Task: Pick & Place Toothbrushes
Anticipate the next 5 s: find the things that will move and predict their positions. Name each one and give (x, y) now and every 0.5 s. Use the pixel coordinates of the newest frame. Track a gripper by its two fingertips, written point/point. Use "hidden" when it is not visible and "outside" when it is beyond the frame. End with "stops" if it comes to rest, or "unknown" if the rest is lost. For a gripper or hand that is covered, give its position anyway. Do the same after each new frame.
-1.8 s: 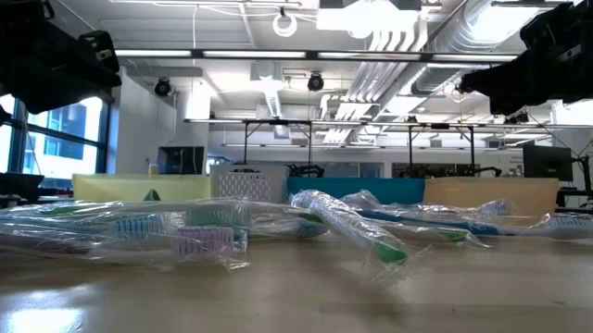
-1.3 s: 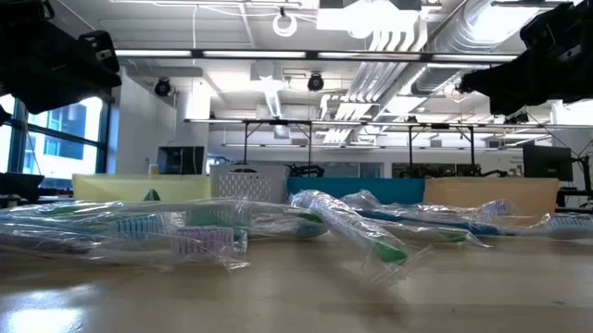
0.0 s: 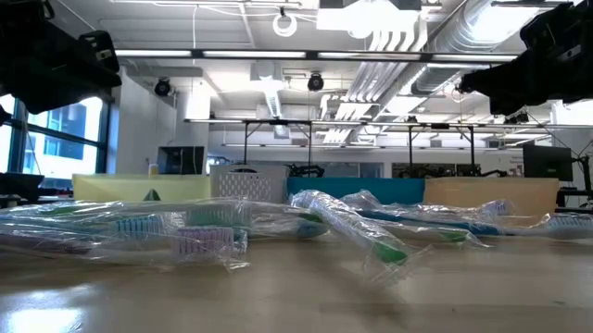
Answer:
robot's left gripper: (118, 83)/(99, 92) (118, 83)/(99, 92) (118, 83)/(99, 93) (118, 83)/(99, 92) (122, 65)/(101, 66) (126, 48)/(105, 42) (143, 65)/(131, 56) (147, 69)/(138, 62) (149, 70)/(140, 64) (149, 73)/(140, 67) (148, 75)/(140, 69)
robot's right gripper: (463, 81)/(463, 81) (463, 81)/(463, 81) (463, 81)/(463, 81) (463, 81)/(463, 81) (464, 81)/(464, 81) (463, 81)/(463, 81) (466, 79)/(466, 79) (457, 68)/(457, 68) (444, 77)/(444, 77) (420, 74)/(420, 74) (452, 120)/(452, 120)

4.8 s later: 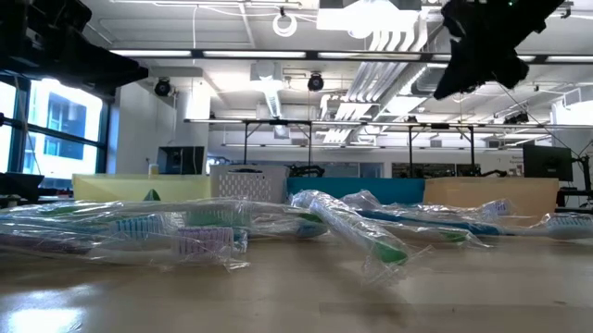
robot's left gripper: (148, 75)/(140, 69) (148, 75)/(140, 69) (148, 75)/(140, 69) (148, 75)/(140, 70) (148, 76)/(139, 70) (148, 76)/(139, 70) (148, 76)/(139, 71) (148, 76)/(139, 71) (148, 78)/(139, 72) (146, 84)/(137, 80) (146, 85)/(137, 80)
robot's right gripper: (438, 102)/(438, 102) (451, 130)/(451, 130) (454, 152)/(454, 152) (460, 164)/(475, 170) (457, 165)/(471, 171) (451, 165)/(466, 169) (445, 172)/(461, 178) (445, 187)/(462, 193) (450, 201)/(466, 207) (448, 211)/(465, 215) (449, 227)/(458, 228)

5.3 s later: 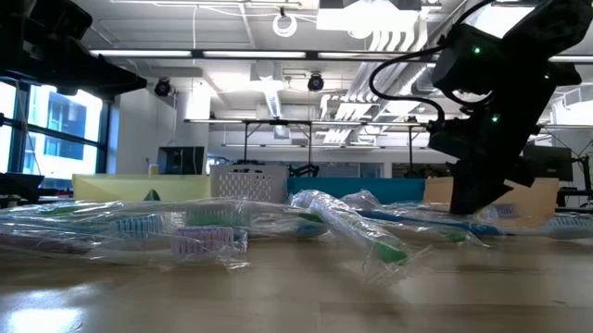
wrapped white toothbrush with violet bristles: (457, 214) (449, 152) (438, 88) (426, 68) (420, 99) (422, 125) (430, 152) (450, 173) (459, 190) (461, 199) hidden
robot's right gripper: (458, 226)/(460, 226) (452, 173)/(454, 174) (427, 88)/(428, 90) (425, 70)/(426, 71) (417, 112)/(418, 112) (422, 135)/(424, 135) (431, 162)/(433, 162) (454, 182)/(456, 182) (463, 196)/(464, 196) (457, 198)/(469, 194) (451, 185)/(457, 185)

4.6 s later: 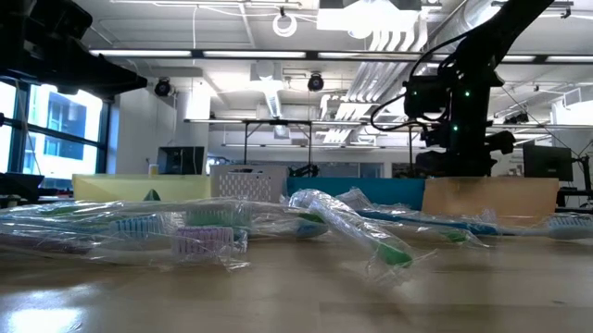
robot's right gripper: (457, 198)/(469, 194) (449, 176)/(452, 175) (427, 124)/(427, 124) (410, 97)/(410, 97) (410, 99)/(410, 99) (419, 101)/(414, 106) (436, 148)/(428, 151) (451, 190)/(439, 187) (457, 220)/(443, 215) (459, 229)/(449, 225) (466, 230)/(463, 229)

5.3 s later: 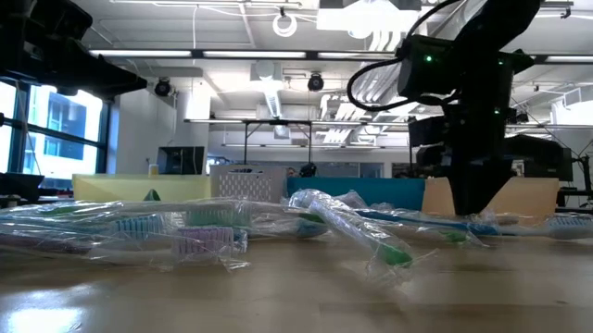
wrapped dark red toothbrush: (448, 218) (451, 205) (457, 204) (429, 168) (414, 121) (433, 110) (451, 145) (455, 165) (456, 179) hidden hidden
robot's right gripper: (473, 227)/(470, 226) (473, 209)/(472, 209) (478, 208)/(477, 208) (451, 174)/(450, 174) (425, 116)/(425, 116) (440, 107)/(440, 107) (460, 148)/(461, 148) (460, 176)/(461, 176) (462, 183)/(467, 181) (460, 182)/(466, 179) (436, 148)/(437, 148)

